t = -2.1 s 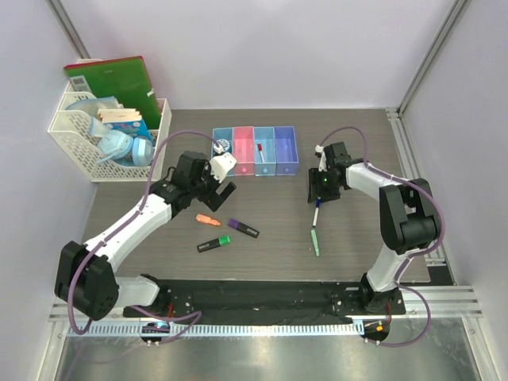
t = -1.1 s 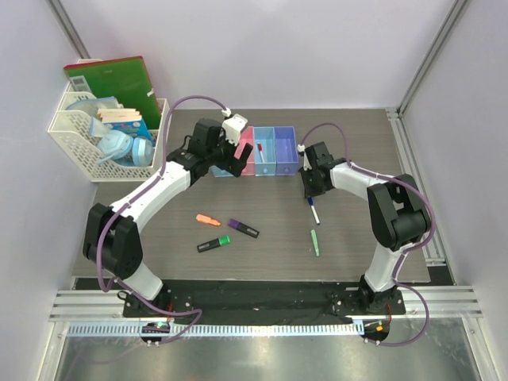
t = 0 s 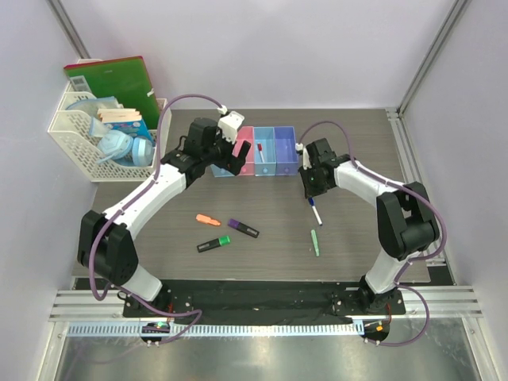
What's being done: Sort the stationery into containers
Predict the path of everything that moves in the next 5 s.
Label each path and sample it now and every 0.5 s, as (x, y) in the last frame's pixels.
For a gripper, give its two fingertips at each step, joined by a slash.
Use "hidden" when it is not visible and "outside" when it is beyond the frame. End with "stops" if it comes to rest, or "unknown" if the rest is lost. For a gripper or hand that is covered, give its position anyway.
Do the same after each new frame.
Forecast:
white pen with blue cap: (315, 211) (318, 201) (313, 177) (299, 149) (281, 135) (268, 125) (267, 135) (265, 146) (265, 153) (268, 155) (271, 155)
robot's left gripper: (222, 147)/(245, 161) (220, 149)/(243, 163) (227, 154)/(249, 169) (258, 170)/(272, 186) (230, 164)/(248, 188) (183, 192)/(206, 211) (180, 195)/(204, 214) (182, 195)/(205, 214) stops
robot's right gripper: (307, 196)/(310, 196) (309, 183)/(312, 183) (307, 156)/(309, 156) (298, 123)/(300, 123) (277, 116)/(279, 115) (263, 108)/(265, 108) (261, 129)/(263, 129) (259, 135)/(261, 135) (260, 138)/(262, 137) (255, 137)/(266, 136) (264, 134)/(277, 131)

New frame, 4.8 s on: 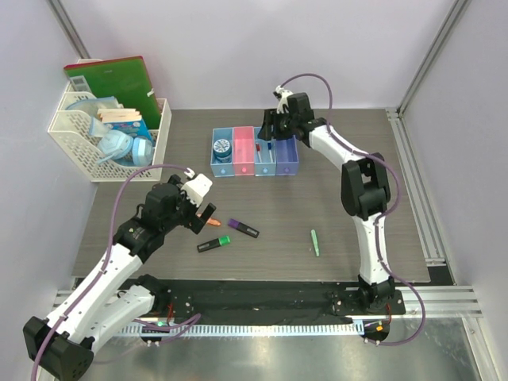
orange highlighter: (208, 220) (208, 220) (208, 220) (208, 220) (208, 220) (208, 220) (208, 220) (208, 220) (208, 220) (209, 215) (209, 204)
robot's left gripper: (183, 194)/(206, 213) (188, 188)/(211, 206) (198, 188)/(219, 207) (196, 192)/(217, 211) (196, 193)/(215, 213) (203, 197)/(218, 220) (199, 185)/(204, 211) (205, 202)/(202, 228) (205, 208)/(203, 230) (206, 217)/(206, 218) (206, 209)/(206, 212)
robot's right gripper: (258, 137)/(270, 135) (291, 162)/(307, 153) (305, 199)/(320, 189) (308, 222)/(322, 214) (309, 234)/(321, 226) (308, 234)/(319, 228) (307, 235)/(317, 229) (306, 235)/(317, 229) (304, 233)/(315, 227) (297, 232)/(310, 226) (302, 227)/(317, 224)

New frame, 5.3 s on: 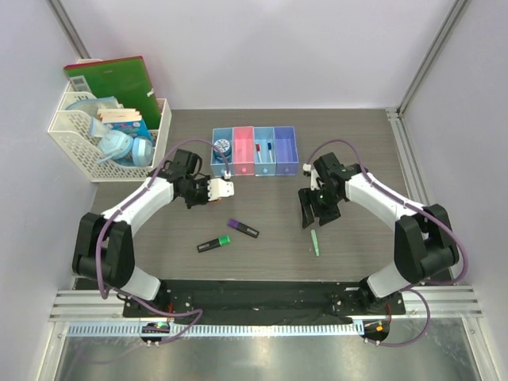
orange highlighter: (210, 198) hidden hidden (231, 184) (260, 165) hidden hidden (245, 152) hidden (245, 152) (245, 152)
pale green highlighter: (315, 243) (315, 243) (314, 239) (306, 213) (302, 171) (314, 153) (315, 148) (312, 148) (299, 148) (286, 147) (285, 153)
robot's left gripper: (206, 200)/(206, 203) (204, 198)/(204, 201) (203, 197)/(203, 200) (225, 181)/(226, 185) (258, 171)/(260, 174) (248, 148)/(251, 149) (239, 146)/(242, 147) (235, 146)/(250, 152) (242, 156)/(253, 166) (251, 186)/(255, 204) (248, 190)/(244, 199)
robot's right gripper: (304, 226)/(320, 224) (306, 234)/(318, 233) (309, 236)/(312, 235) (301, 207)/(303, 206) (295, 163)/(297, 162) (313, 141)/(316, 141) (311, 136)/(315, 134) (307, 137)/(310, 135) (296, 131)/(299, 130) (285, 133)/(288, 133) (280, 139)/(282, 139)

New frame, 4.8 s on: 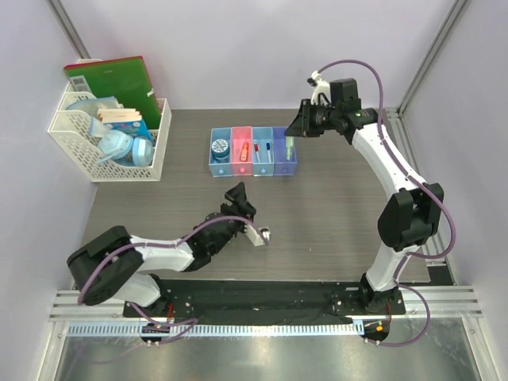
pale green highlighter: (290, 147) (276, 163) (275, 169) (273, 183) (274, 185) (274, 188) (275, 189) (268, 178) (243, 130) hidden (239, 137)
robot's left gripper: (243, 184)/(242, 196) (266, 185)/(261, 190) (279, 195)/(274, 198) (281, 195)/(276, 198) (281, 196)/(277, 199) (284, 193)/(281, 196) (285, 194)/(283, 195) (279, 185)/(278, 187) (251, 121)/(253, 124) (243, 119)/(247, 122) (243, 129)/(245, 129)
robot's right gripper: (286, 133)/(288, 133) (272, 151)/(274, 150) (270, 157)/(272, 157) (268, 173)/(270, 173) (269, 178)/(271, 178) (268, 182)/(270, 181) (268, 182)/(270, 181) (267, 175)/(285, 168) (319, 135)/(347, 133) (326, 151)/(354, 149) (329, 151)/(356, 149)

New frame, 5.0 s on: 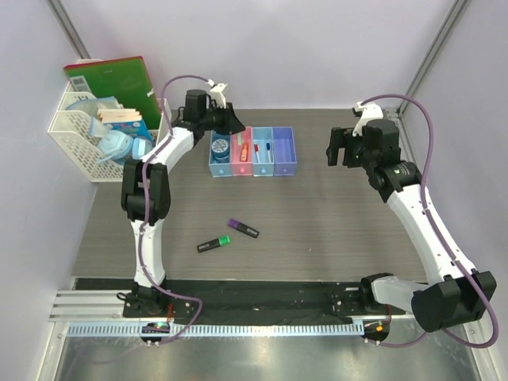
pale green highlighter: (239, 137) (240, 150) (239, 157) (238, 158) (238, 159) (238, 159) (238, 159) (238, 159) (238, 159) hidden hidden
black marker with purple cap: (244, 229) (244, 229) (244, 229) (244, 229) (244, 229) (243, 228) (250, 216) (277, 166) (288, 145) (280, 143) (277, 143)
black marker with green cap: (214, 244) (214, 244) (214, 244) (214, 244) (214, 244) (214, 244) (214, 243) (216, 237) (220, 232) (230, 198) (239, 166)
robot's left gripper: (243, 128)/(245, 128) (241, 141)/(247, 142) (233, 142)/(247, 145) (201, 185)/(213, 202) (194, 213)/(204, 232) (193, 227)/(202, 244) (204, 234)/(210, 252) (211, 231)/(216, 249) (222, 231)/(223, 233) (236, 191)/(237, 194) (241, 167)/(244, 169)
robot's right gripper: (329, 151)/(356, 149) (325, 152)/(352, 149) (305, 168)/(327, 157) (268, 211)/(282, 194) (248, 230)/(262, 214) (241, 228)/(244, 224) (249, 216)/(253, 212) (273, 159)/(278, 156) (286, 143)/(291, 141) (278, 149)/(283, 149) (274, 142)/(279, 142)

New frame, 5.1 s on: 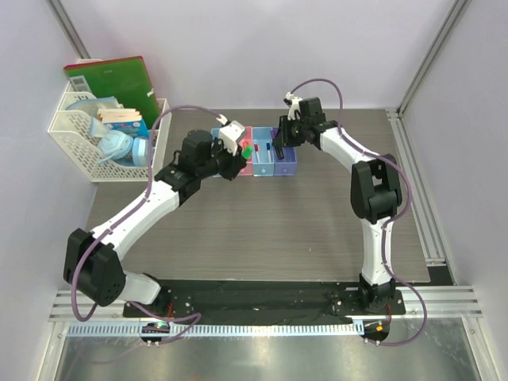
black marker with purple cap: (277, 144) (284, 148) (286, 150) stops
black marker with green cap: (240, 163) (249, 133) (254, 134) (264, 134) (275, 132) (281, 139) (279, 152) stops
robot's left gripper: (242, 160)/(245, 163) (251, 132)/(254, 133) (252, 136)/(256, 137) (271, 139)/(273, 139) (279, 131)/(281, 131) (280, 137)/(287, 136) (274, 134)/(288, 133) (233, 114)/(256, 119) (205, 146)/(228, 152) (205, 135)/(228, 141) (211, 136)/(233, 143)
robot's right gripper: (275, 144)/(280, 143) (275, 146)/(290, 144) (313, 122)/(335, 115) (353, 162)/(381, 154) (360, 174)/(388, 168) (360, 179)/(387, 172) (358, 179)/(385, 173) (348, 179)/(375, 173) (334, 158)/(359, 155) (313, 140)/(335, 137) (300, 138)/(321, 135)

